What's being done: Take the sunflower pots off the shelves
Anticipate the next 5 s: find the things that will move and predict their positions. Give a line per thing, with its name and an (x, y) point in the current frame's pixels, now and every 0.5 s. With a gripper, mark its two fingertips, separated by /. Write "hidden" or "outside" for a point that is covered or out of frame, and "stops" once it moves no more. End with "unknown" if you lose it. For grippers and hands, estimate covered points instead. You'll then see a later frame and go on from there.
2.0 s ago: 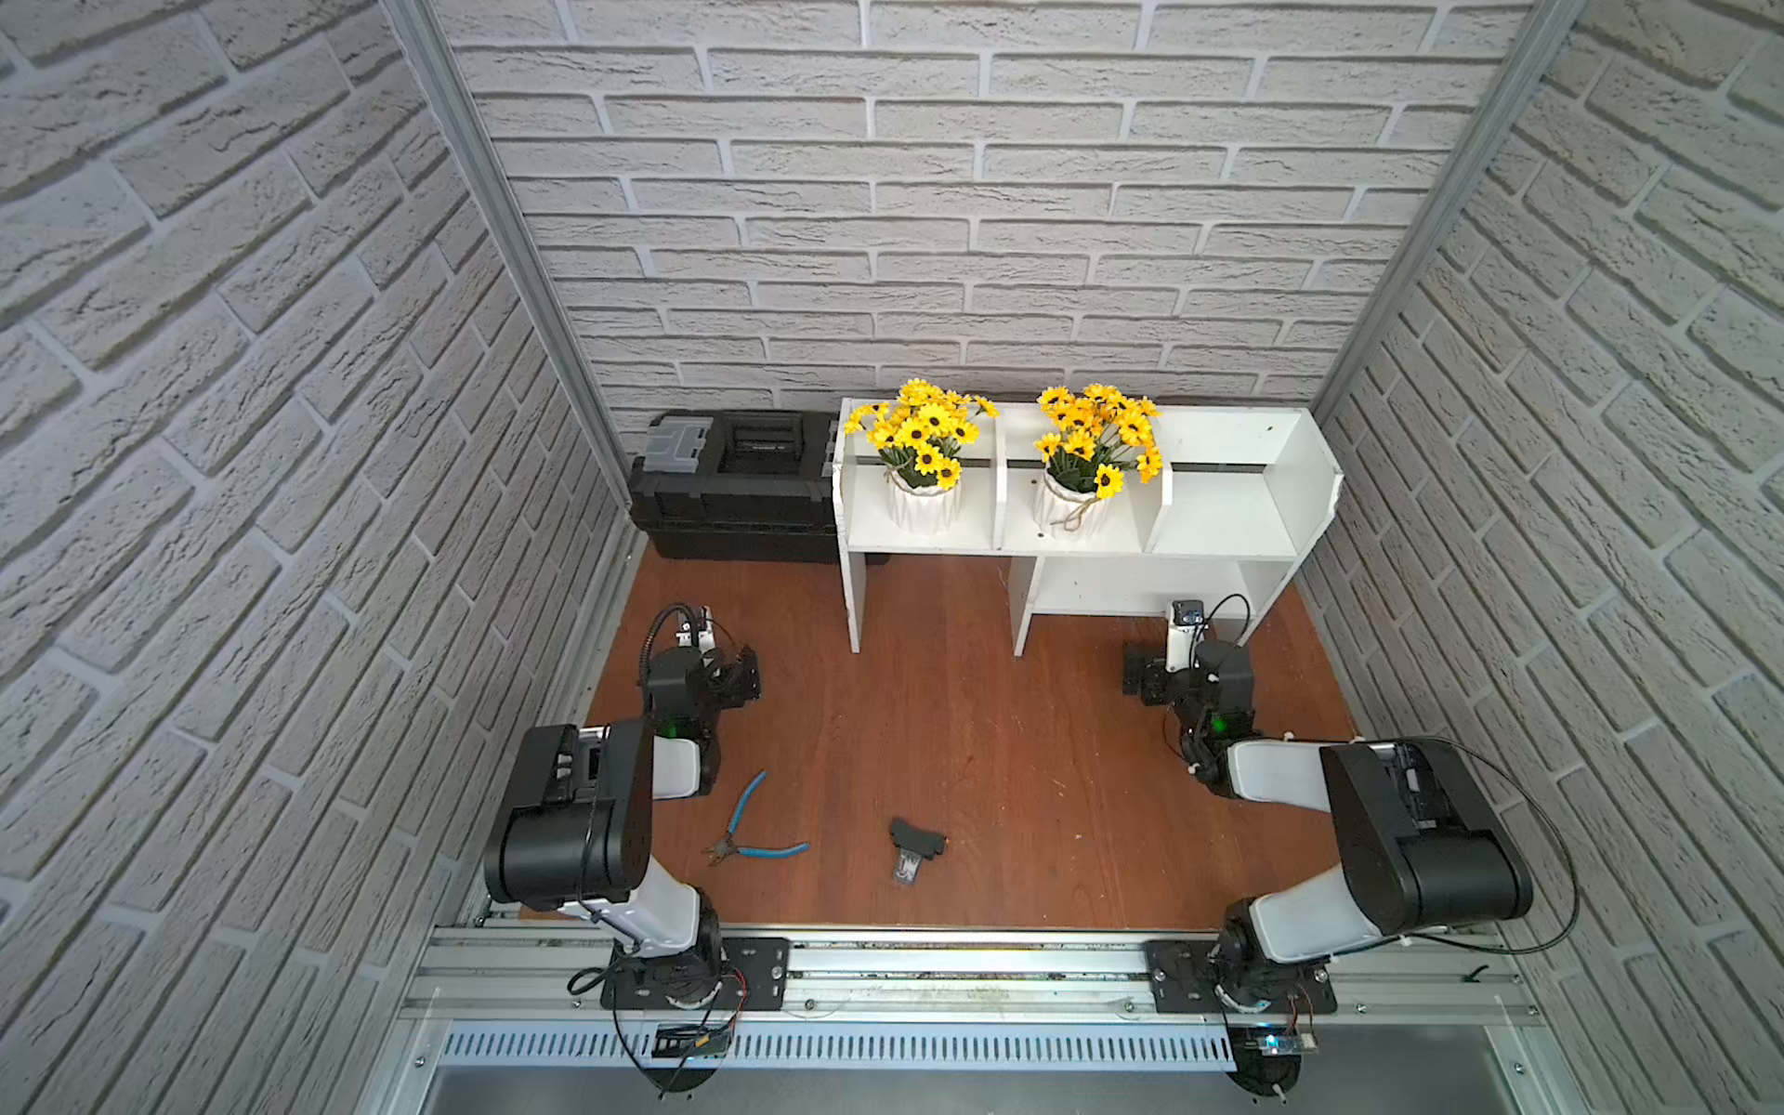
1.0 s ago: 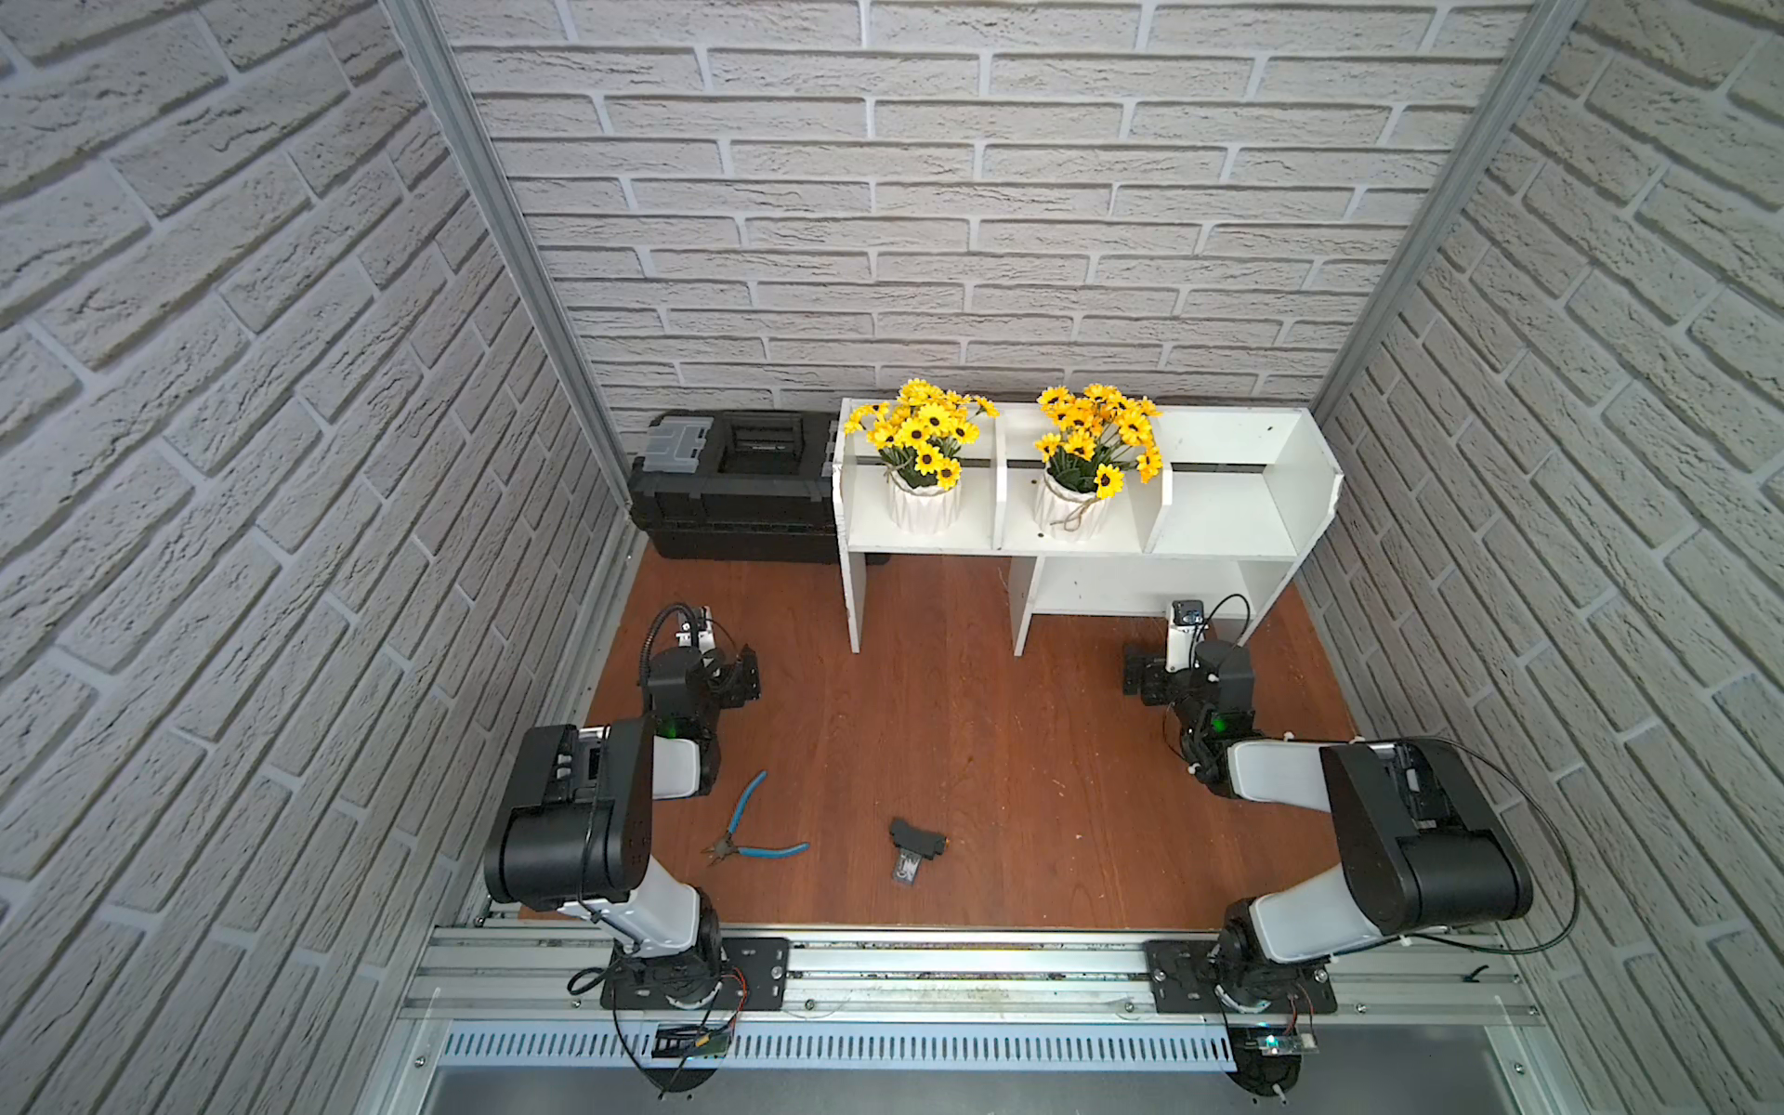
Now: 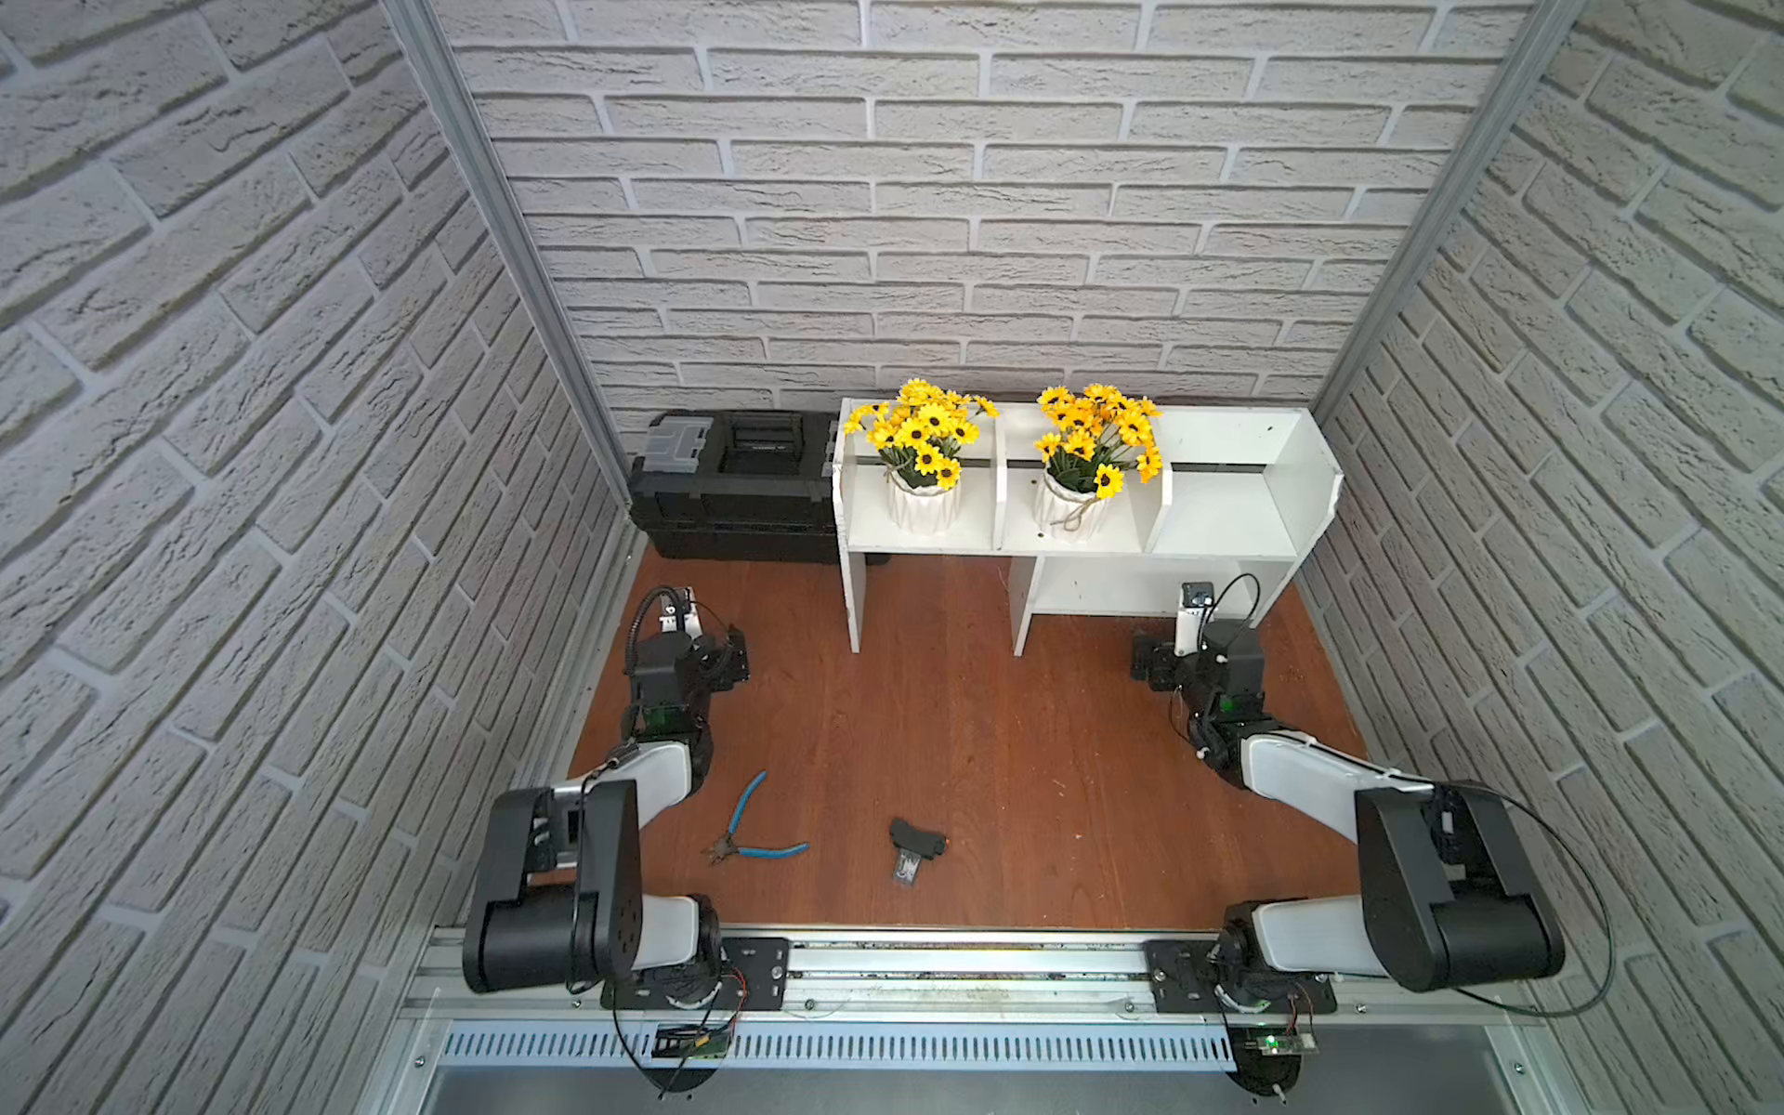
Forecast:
robot's left gripper: (661, 638)/(730, 631) (667, 577)/(739, 555) (664, 580)/(741, 556) (671, 593)/(750, 575) stops
robot's right gripper: (1136, 625)/(1203, 622) (1153, 568)/(1226, 572) (1036, 573)/(1105, 544) (903, 526)/(977, 487) (860, 524)/(939, 501) (885, 491)/(964, 485) (878, 499)/(952, 493) (887, 484)/(960, 480) stops

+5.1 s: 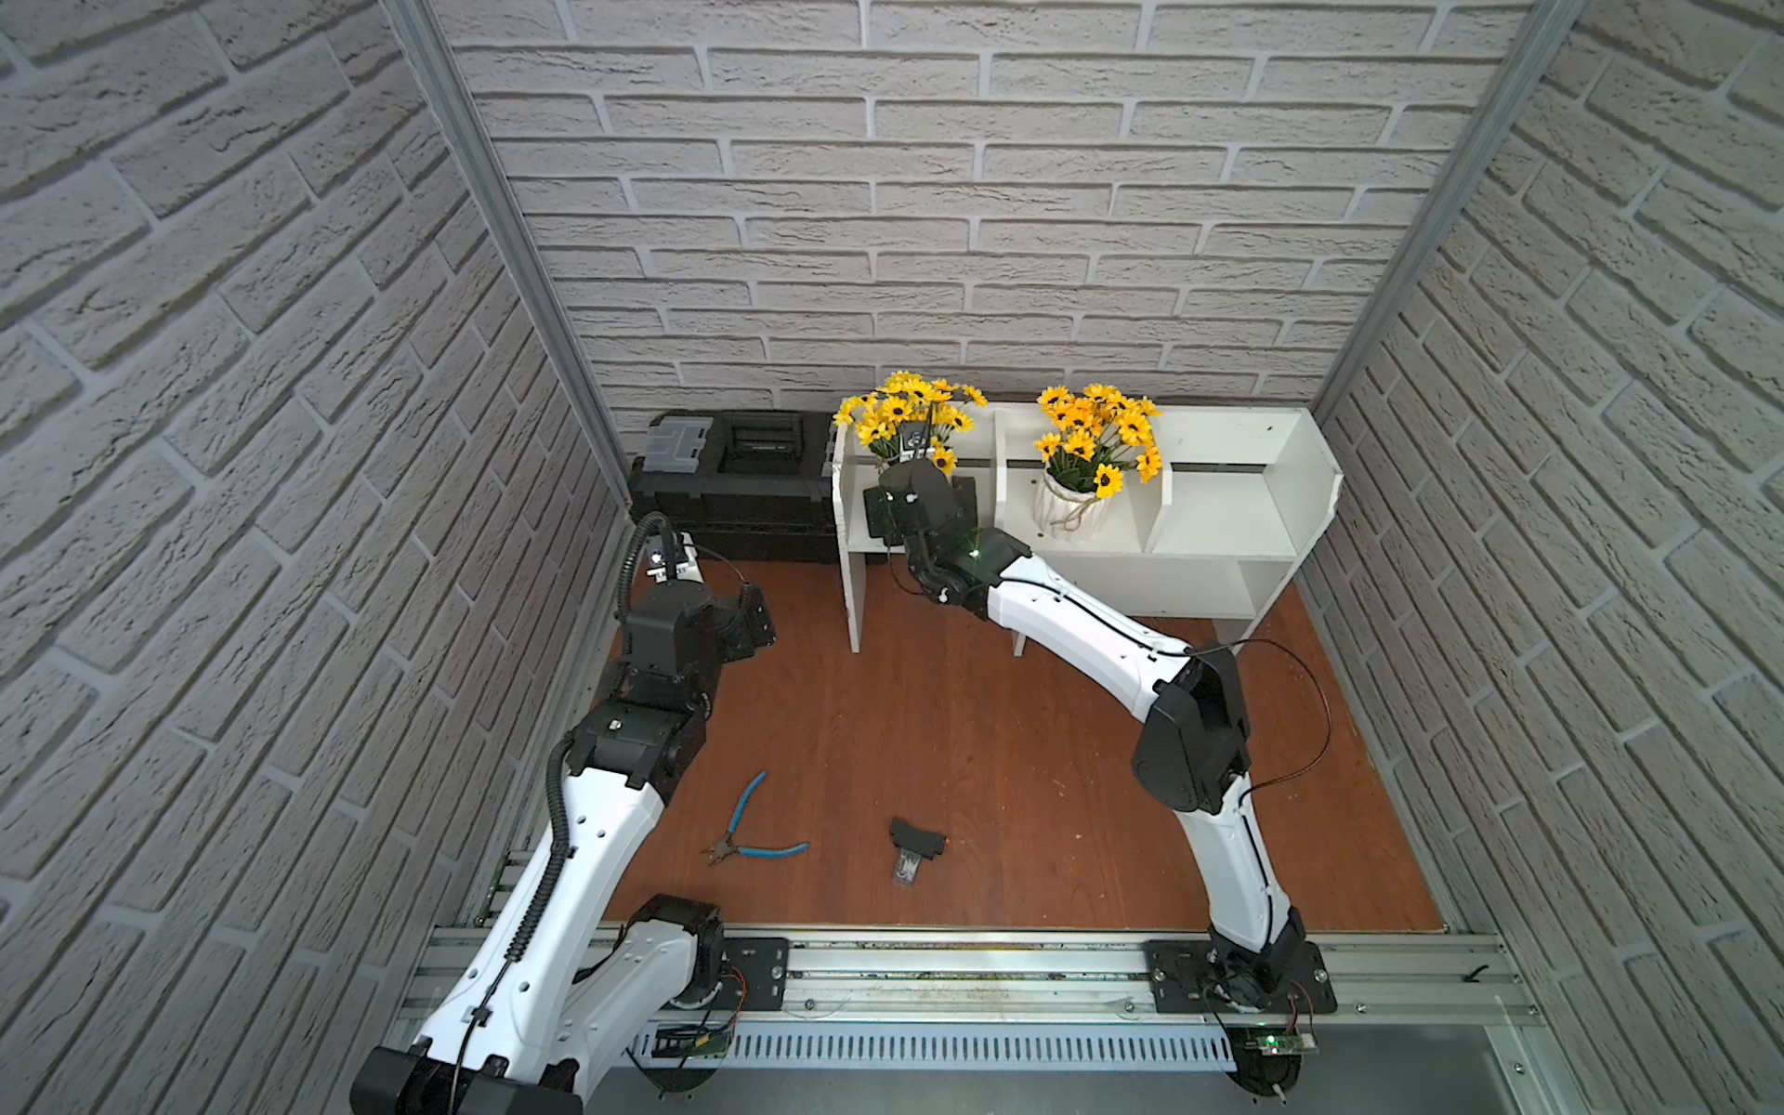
yellow sunflower pot: (914, 446) (919, 440) (929, 426) (930, 493) (910, 590) (876, 627) (864, 665) (879, 678) (881, 679) (886, 693) (889, 702)
robot's right gripper: (884, 480)/(949, 474) (887, 486)/(952, 474) (897, 467)/(967, 449) (907, 580)/(961, 538) (897, 675)/(935, 624) (862, 697)/(900, 648) (856, 726)/(894, 679) (878, 735)/(920, 693) (872, 733)/(918, 691) (868, 736)/(916, 691) (870, 720)/(920, 669)

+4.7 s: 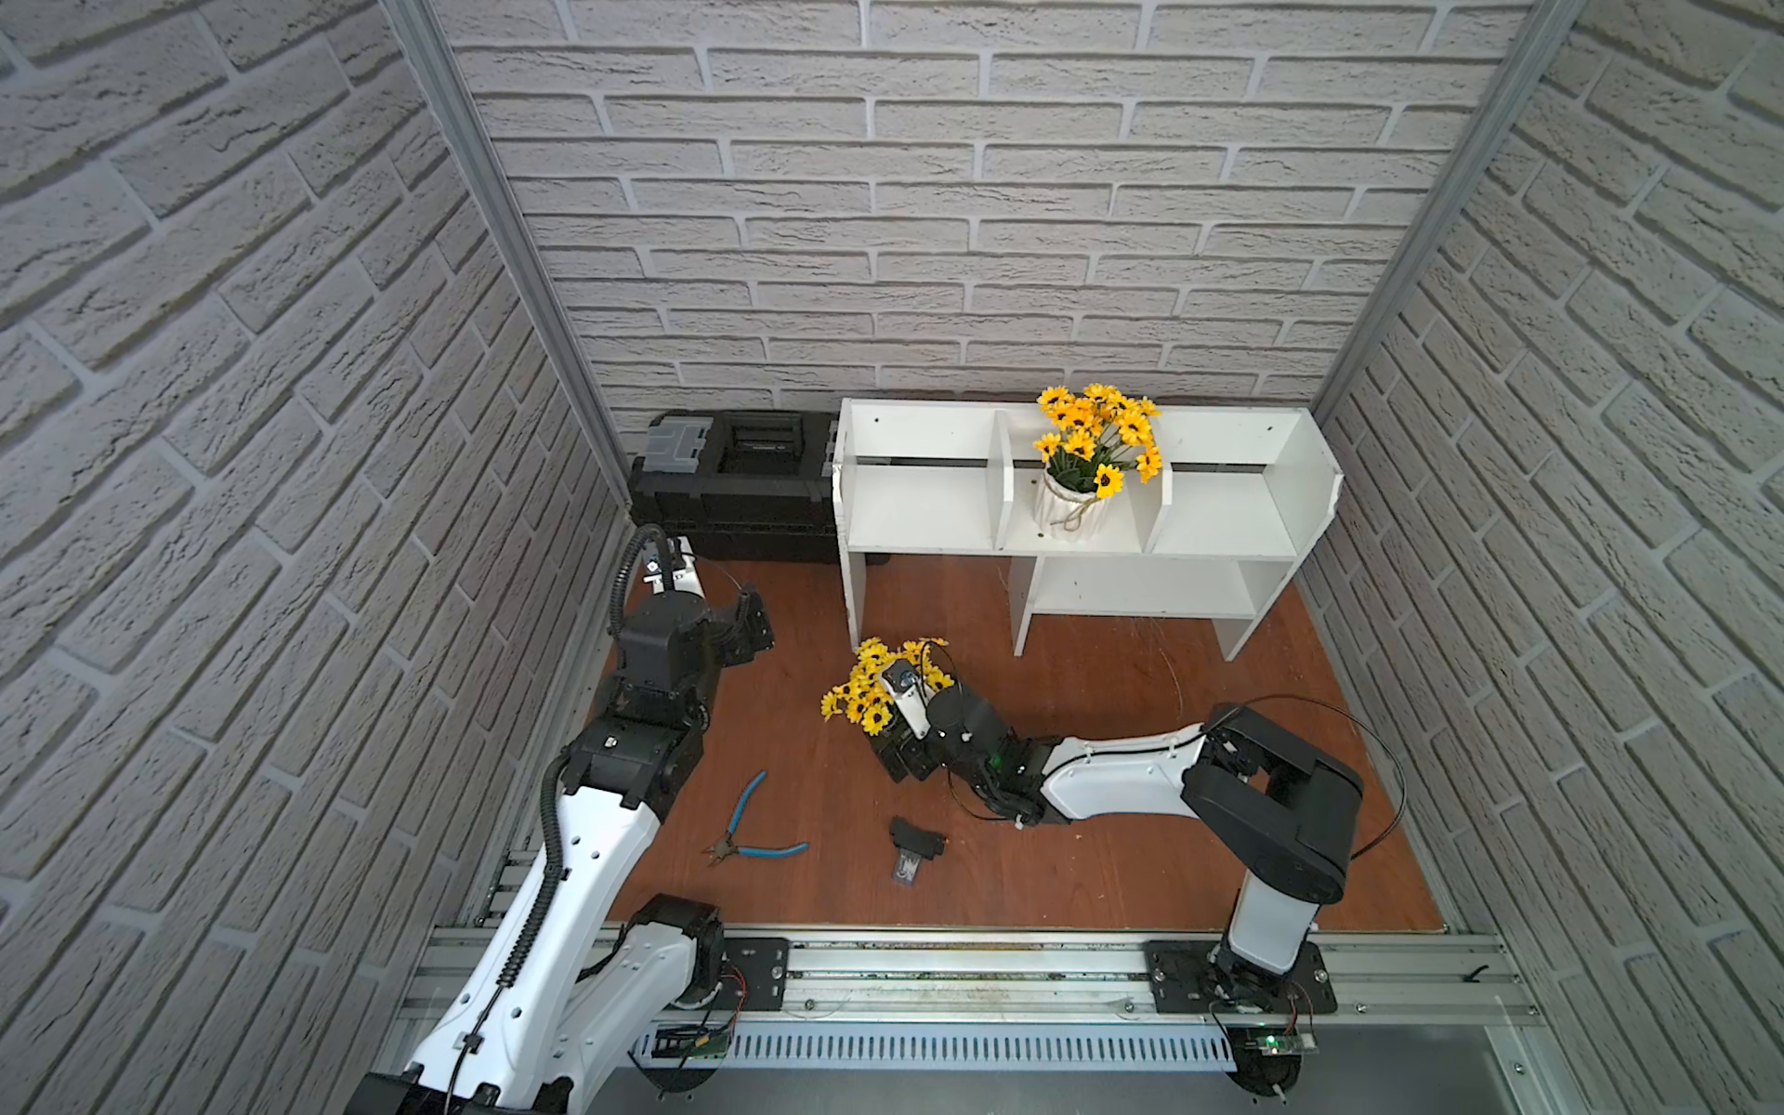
robot's left gripper: (670, 603)/(751, 587) (676, 591)/(758, 579) (754, 546)/(836, 550) (884, 531)/(962, 557) (1002, 532)/(1078, 571) (1034, 545)/(1102, 577) (1064, 530)/(1137, 555) (1061, 519)/(1137, 540) (1055, 506)/(1130, 521) (1026, 493)/(1099, 503) (1036, 466)/(1110, 475)
robot's right gripper: (866, 729)/(914, 682) (876, 684)/(933, 631) (974, 568)/(1053, 531) (1136, 438)/(1241, 439) (1213, 433)/(1325, 443) (1251, 519)/(1361, 535) (1230, 542)/(1335, 554) (1228, 549)/(1333, 558) (1217, 556)/(1319, 563) (1207, 557)/(1307, 562) (1199, 556)/(1298, 559)

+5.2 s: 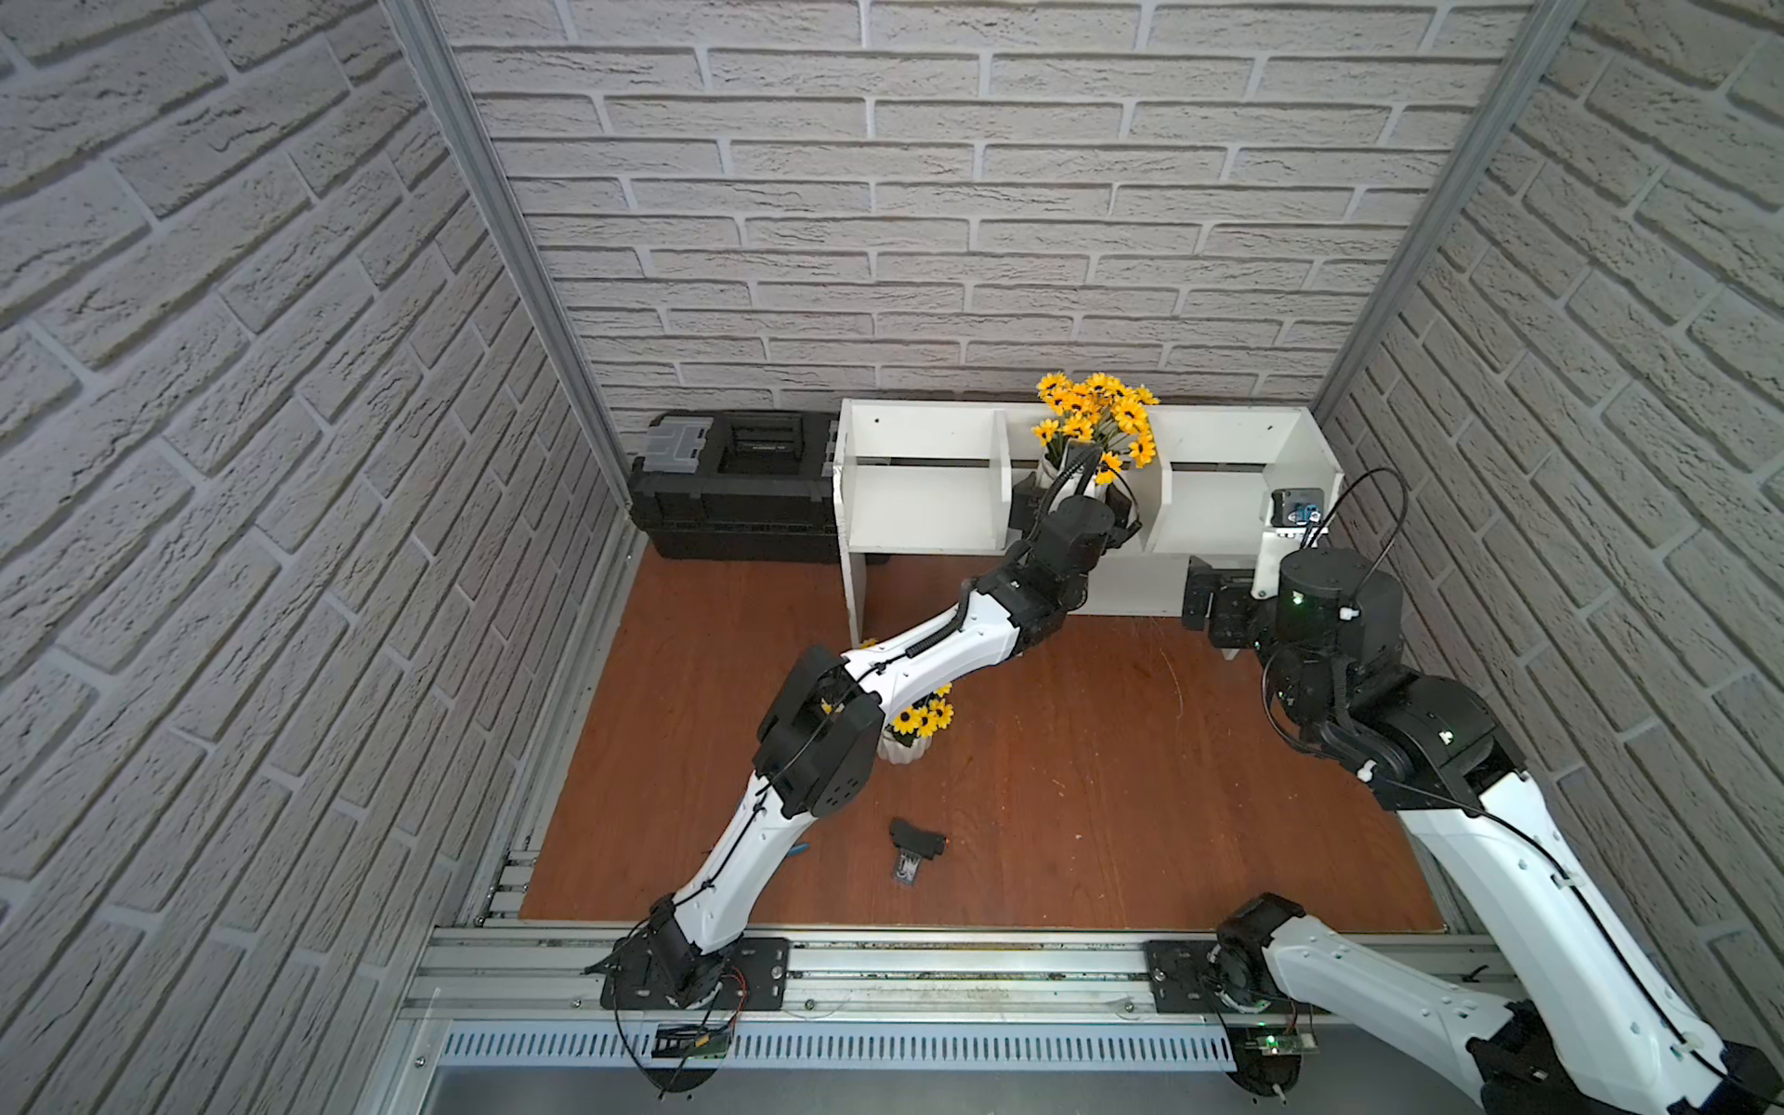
orange-yellow sunflower pot: (1093, 443) (1096, 443) (1099, 443) (1102, 443) (1106, 442) (1118, 436) (1117, 453) (1112, 477) (1121, 574) (1118, 636) (1123, 672)
robot's left gripper: (1036, 474)/(1108, 483) (1038, 467)/(1110, 473) (1040, 467)/(1109, 473) (1044, 467)/(1113, 476) (1051, 472)/(1119, 487) (1060, 463)/(1132, 484) (1050, 459)/(1129, 489) (1048, 510)/(1121, 553) (1058, 601)/(1119, 656) (1052, 652)/(1110, 709) (1053, 673)/(1110, 725)
robot's right gripper: (1196, 559)/(1295, 561) (1192, 559)/(1289, 561) (1189, 562)/(1286, 563) (1199, 568)/(1297, 572) (1224, 607)/(1282, 613) (1210, 635)/(1265, 642) (1202, 652)/(1269, 666) (1215, 658)/(1281, 679) (1223, 651)/(1287, 676) (1219, 650)/(1284, 675) (1245, 644)/(1311, 675)

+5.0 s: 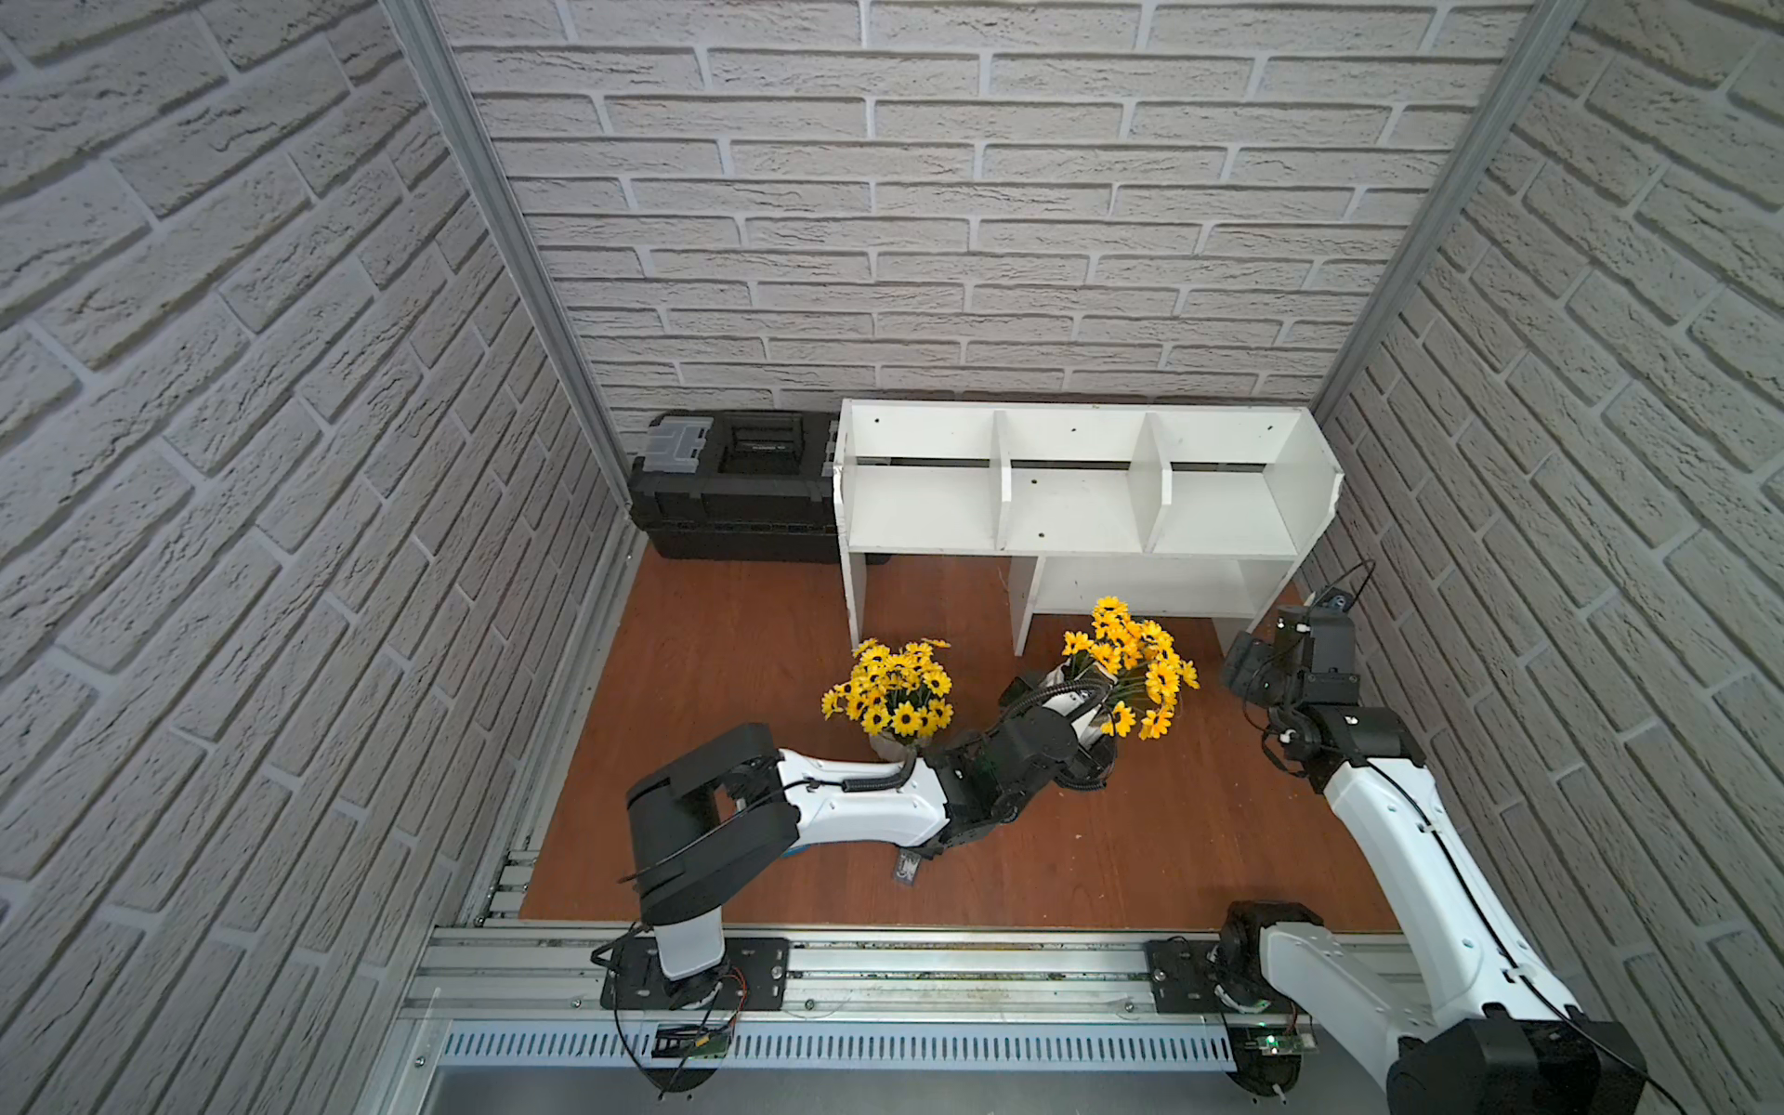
orange-yellow sunflower pot: (1123, 672) (1118, 689) (1106, 693) (1094, 698) (1081, 702) stops
robot's left gripper: (1053, 673)/(1110, 725) (1053, 684)/(1110, 726) (1039, 696)/(1098, 731) (1033, 703)/(1092, 732) (1025, 704)/(1089, 728) (1023, 707)/(1087, 731) (1035, 696)/(1103, 721) (1046, 698)/(1119, 730) (979, 620)/(1065, 648) (711, 577)/(799, 568) (659, 648)/(735, 633)
robot's right gripper: (1245, 644)/(1311, 675) (1240, 644)/(1307, 674) (1240, 643)/(1306, 673) (1239, 643)/(1305, 672) (1239, 641)/(1306, 672) (1233, 641)/(1301, 671) (1183, 654)/(1248, 680) (1148, 655)/(1202, 680) (1136, 651)/(1182, 675) (1170, 618)/(1236, 623) (1145, 622)/(1212, 615)

